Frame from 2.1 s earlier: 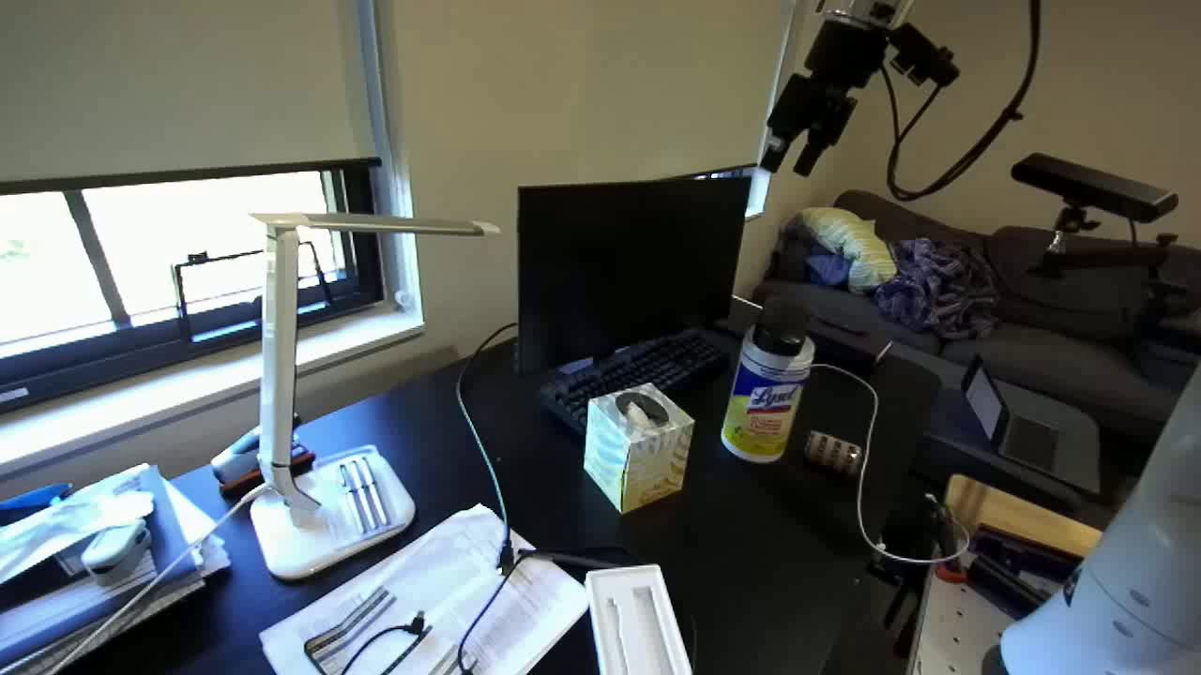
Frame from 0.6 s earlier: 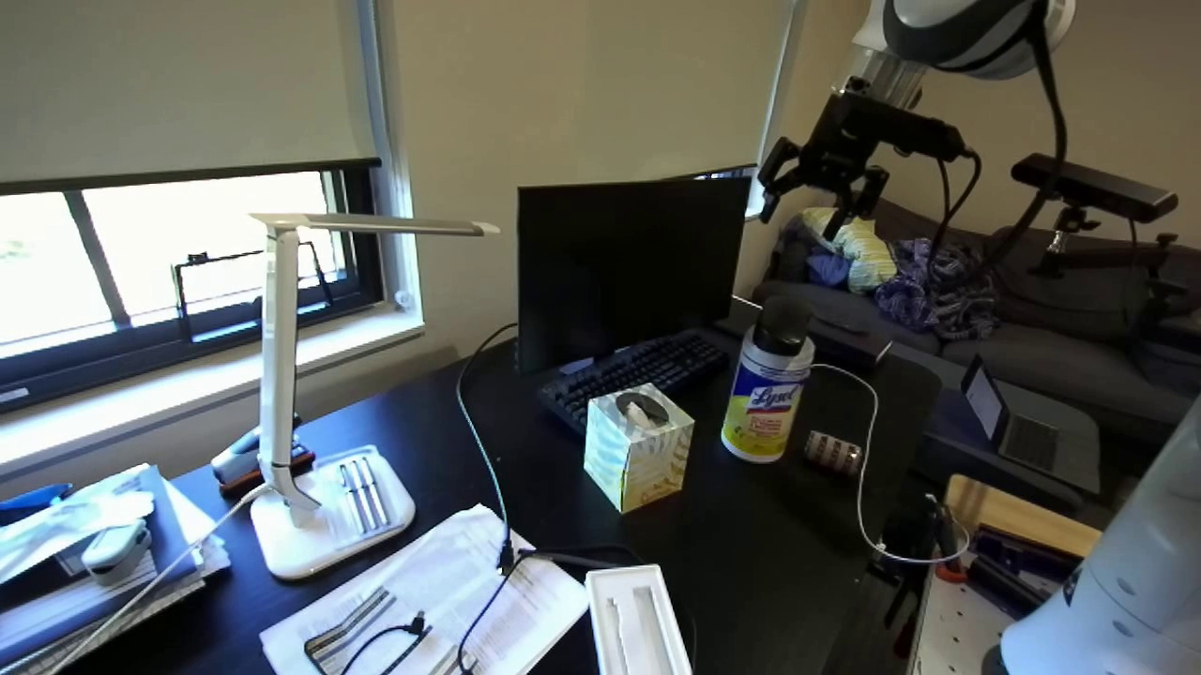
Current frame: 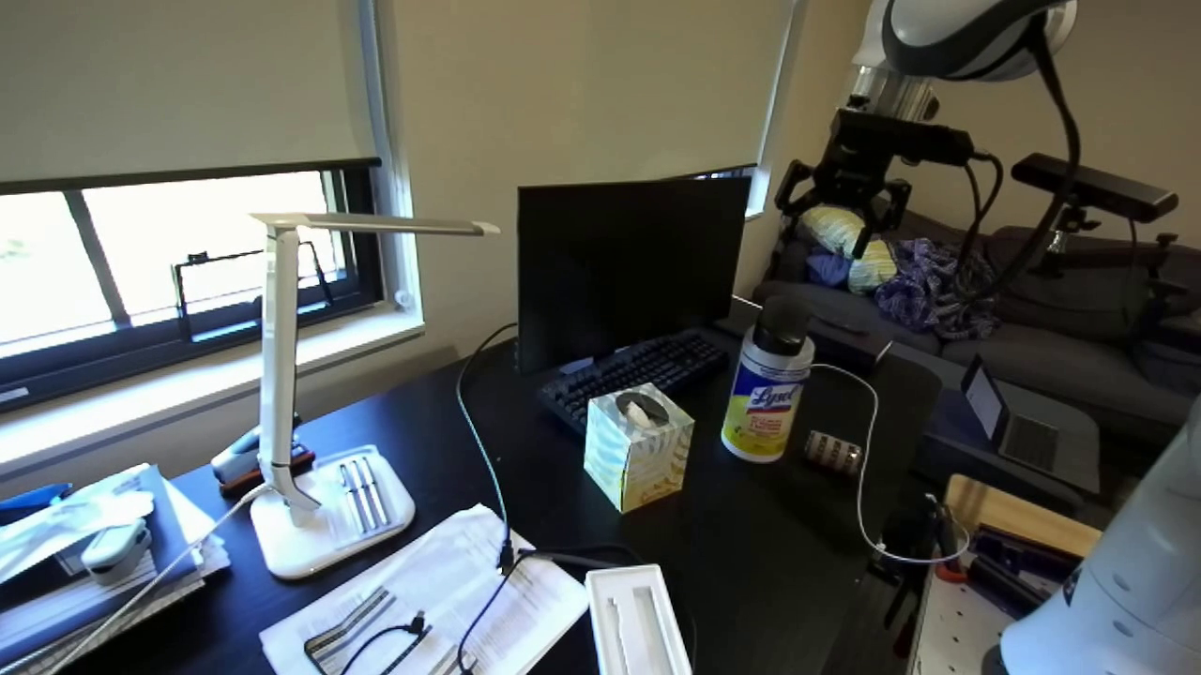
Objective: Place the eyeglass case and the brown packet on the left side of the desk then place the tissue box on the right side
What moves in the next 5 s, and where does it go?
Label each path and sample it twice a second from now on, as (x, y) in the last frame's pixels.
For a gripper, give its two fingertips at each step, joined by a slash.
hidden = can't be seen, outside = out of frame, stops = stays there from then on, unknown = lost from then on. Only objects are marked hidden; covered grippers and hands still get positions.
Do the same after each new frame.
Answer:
black robot gripper: (784, 240)/(856, 257) (812, 267)/(888, 280) (807, 279)/(882, 294) (792, 292)/(863, 306) (776, 304)/(845, 317) (762, 315)/(828, 328) (761, 315)/(826, 330) (760, 315)/(824, 331) (760, 317)/(820, 332) (760, 320)/(814, 332) (757, 307)/(810, 318)

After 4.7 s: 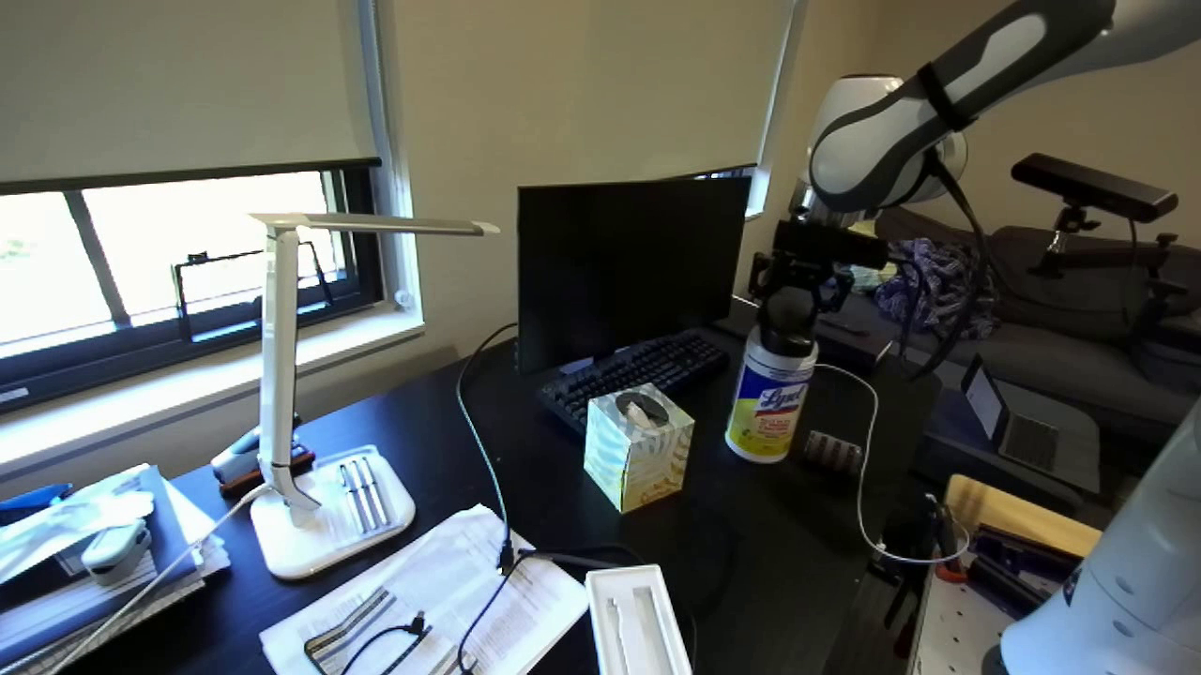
black eyeglass case: (786, 323) (783, 302) (779, 282) (767, 306) (752, 337) (726, 379) (696, 426) (676, 458) (632, 533) (586, 611) (532, 628)
black robot gripper: (760, 321)/(813, 332) (756, 300)/(809, 311) (751, 278)/(806, 290) (732, 302)/(787, 310) (711, 333)/(766, 336) (686, 384)/(742, 377) (660, 441)/(718, 424) (642, 480)/(702, 456) (600, 556)/(660, 524) (553, 633)/(614, 594) (495, 656)/(561, 613)

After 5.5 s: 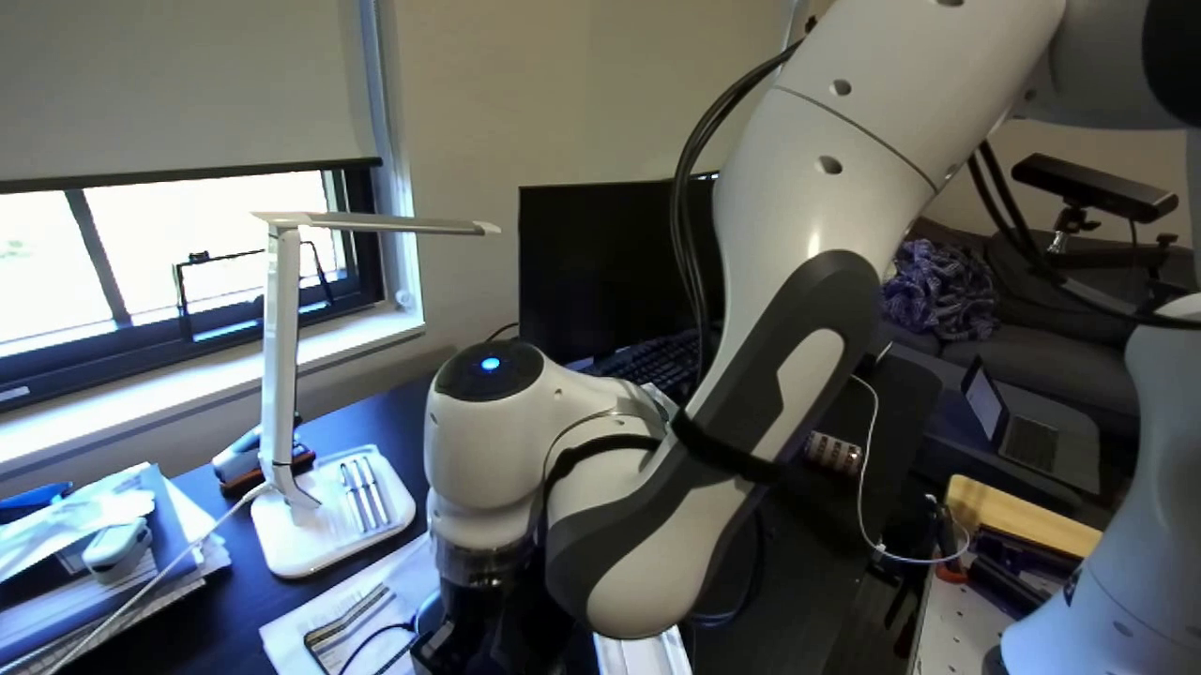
black robot gripper: (450, 669)/(518, 628) (421, 672)/(534, 616) (407, 624)/(520, 576) (537, 535)/(625, 485) (639, 486)/(716, 445) (678, 477)/(748, 439) (713, 478)/(779, 444) (685, 420)/(749, 399) (689, 417)/(750, 395) (728, 443)/(785, 416) (794, 427)/(844, 400)

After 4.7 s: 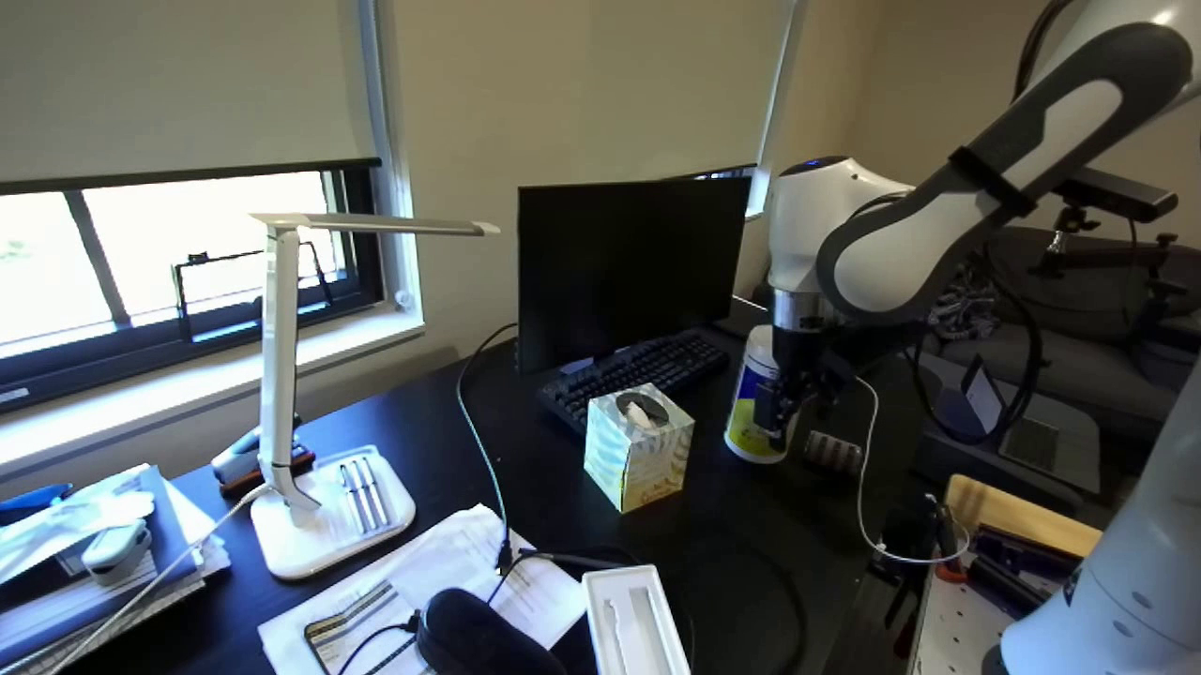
brown patterned packet: (833, 452) (833, 452) (833, 452) (833, 452) (833, 452) (833, 452) (834, 451) (837, 450) (848, 447) (836, 436) (802, 428)
black robot gripper: (768, 444)/(818, 414) (815, 414)/(864, 390) (826, 411)/(869, 386) (834, 426)/(869, 397) (840, 442)/(868, 409) (834, 464)/(858, 428) (825, 466)/(844, 433) (826, 464)/(841, 439) (835, 466)/(851, 441) (822, 458)/(837, 433) (788, 454)/(803, 428)

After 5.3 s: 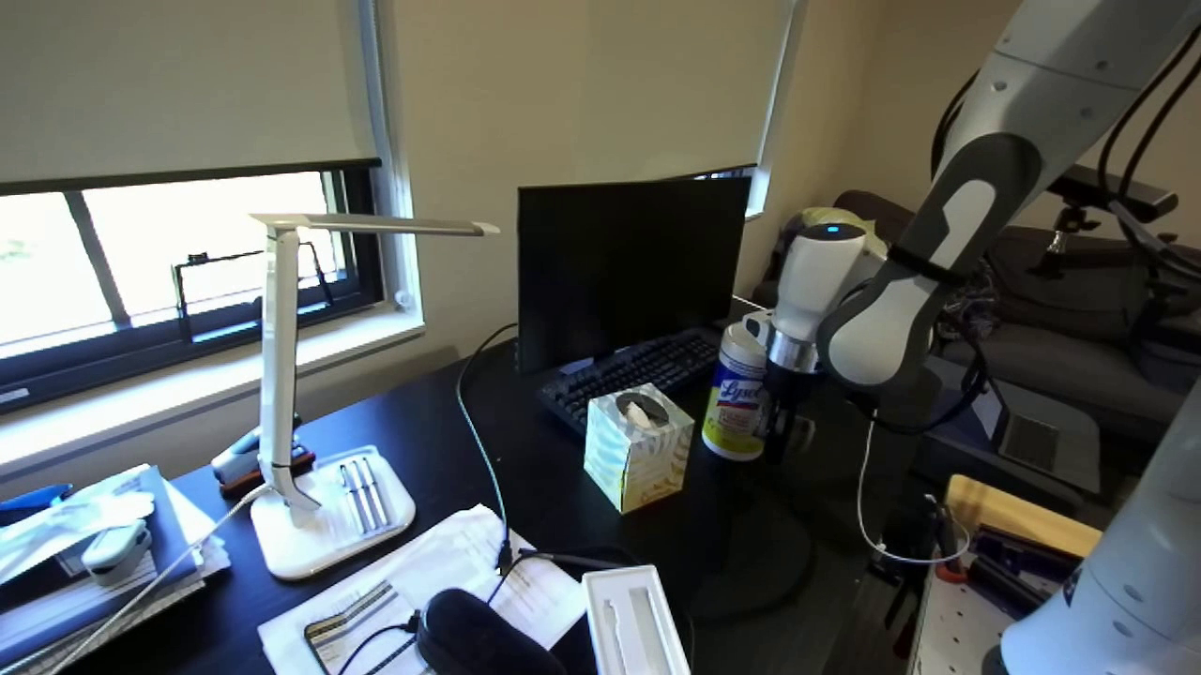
brown patterned packet: (786, 429) (777, 434) (762, 439) (723, 453) (715, 467) (691, 512) (666, 557) (642, 586) (628, 605) (620, 613) (616, 614)
black robot gripper: (773, 458)/(788, 431) (765, 464)/(780, 435) (751, 470)/(766, 442) (710, 490)/(726, 459) (696, 514)/(715, 476) (669, 563)/(691, 522) (642, 613)/(666, 568) (611, 642)/(641, 596) (595, 654)/(626, 608) (578, 665)/(626, 607) (588, 621)/(639, 561)

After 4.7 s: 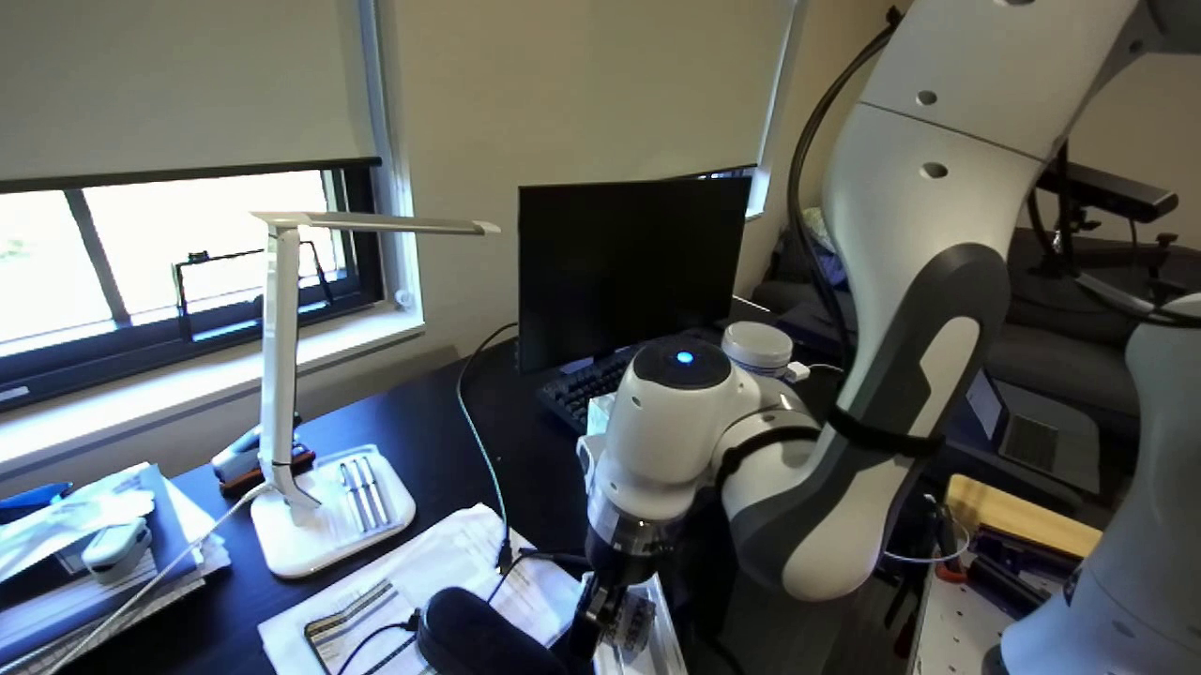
black robot gripper: (570, 671)/(629, 604) (604, 577)/(648, 523) (635, 478)/(673, 437) (642, 431)/(686, 396) (640, 393)/(693, 369) (623, 370)/(682, 357) (616, 376)/(676, 361) (637, 389)/(695, 374) (651, 405)/(709, 388) (643, 411)/(700, 394) (636, 416)/(692, 399)

